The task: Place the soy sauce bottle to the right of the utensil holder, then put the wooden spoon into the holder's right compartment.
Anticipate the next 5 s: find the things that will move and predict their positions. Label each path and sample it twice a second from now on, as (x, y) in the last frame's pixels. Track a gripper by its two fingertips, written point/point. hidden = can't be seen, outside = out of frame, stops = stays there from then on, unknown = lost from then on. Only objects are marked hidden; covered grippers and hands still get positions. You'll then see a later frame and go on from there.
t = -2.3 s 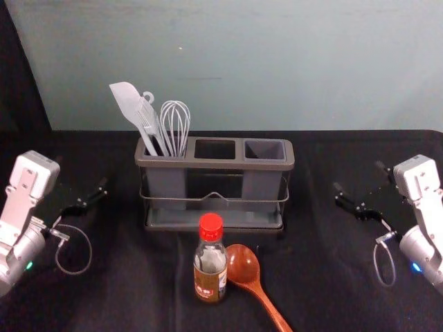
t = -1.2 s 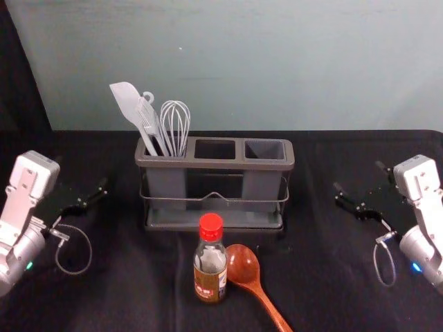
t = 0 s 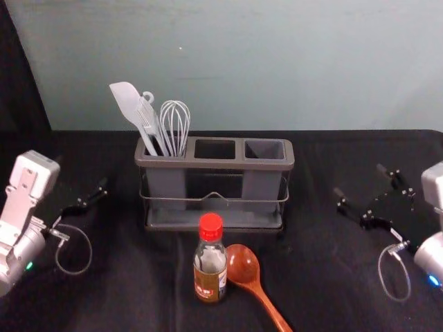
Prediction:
robot's right gripper: (336, 192)/(375, 169) (324, 216)/(359, 187) (285, 240)/(313, 200) (241, 247)/(264, 205) (220, 258)/(241, 214) (204, 261)/(224, 215) (196, 255)/(216, 210) (196, 253)/(215, 211) (200, 243)/(211, 220) (202, 240)/(210, 223) (204, 237)/(212, 219)

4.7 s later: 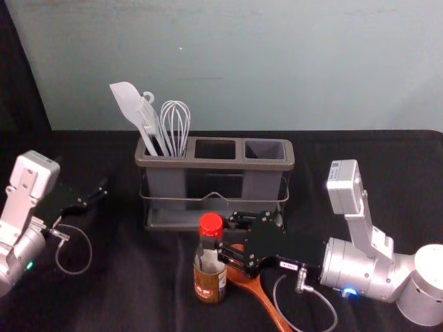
soy sauce bottle with red cap: (210, 260) (227, 252) (272, 243) (335, 229) (336, 195) (320, 182) (311, 177) (309, 178) (309, 180) stops
robot's right gripper: (203, 240)/(210, 223) (214, 227)/(222, 209) (273, 226)/(282, 207) (341, 206)/(352, 192) (337, 165)/(348, 154) (317, 152)/(328, 142) (312, 149)/(323, 140) (309, 152)/(320, 143) (308, 153)/(319, 144) (302, 158)/(324, 139) (309, 157)/(340, 133)

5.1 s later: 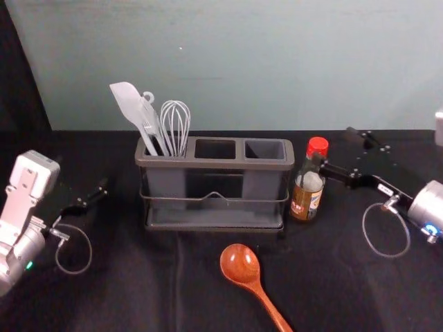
robot's right gripper: (315, 154)/(348, 131) (330, 161)/(364, 129) (254, 246)/(279, 204) (242, 288)/(265, 248) (246, 294)/(268, 258) (236, 288)/(259, 255) (232, 281)/(255, 250) (227, 281)/(250, 250) (224, 284)/(247, 251) (225, 288)/(247, 255) (225, 288)/(247, 255)

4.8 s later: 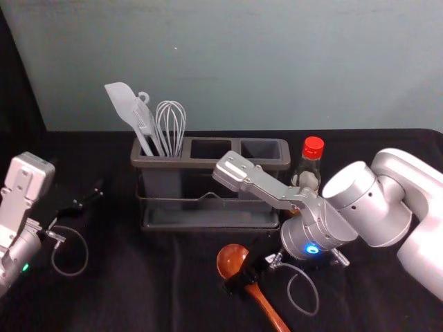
wooden spoon: (250, 284) (250, 284) (250, 286) (250, 265) (258, 210) (266, 155) (273, 100) (270, 91) (266, 82) (264, 82) (266, 97)
robot's right gripper: (225, 288)/(247, 255) (226, 286)/(246, 256) (227, 286)/(245, 258) (223, 254)/(241, 220) (226, 207)/(247, 166) (247, 138)/(274, 97) (250, 78)/(283, 41) (250, 51)/(283, 18) (245, 51)/(276, 19) (242, 61)/(271, 31) (249, 76)/(278, 46)

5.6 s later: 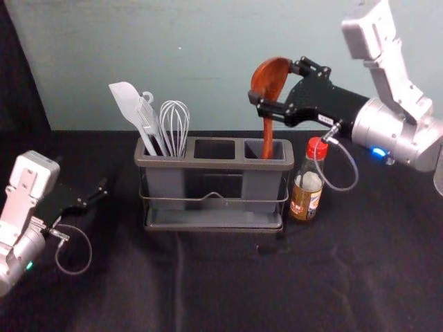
wooden spoon: (269, 114) (262, 132) (257, 146) (256, 150) (254, 150) stops
robot's right gripper: (251, 96)/(279, 66) (244, 115)/(271, 86) (240, 129)/(266, 101) (241, 135)/(267, 106) (239, 138)/(269, 105) (243, 136)/(275, 103) (259, 131)/(296, 98) (281, 163)/(322, 131) (298, 195)/(343, 172) (305, 199)/(351, 180) (304, 200)/(350, 181)

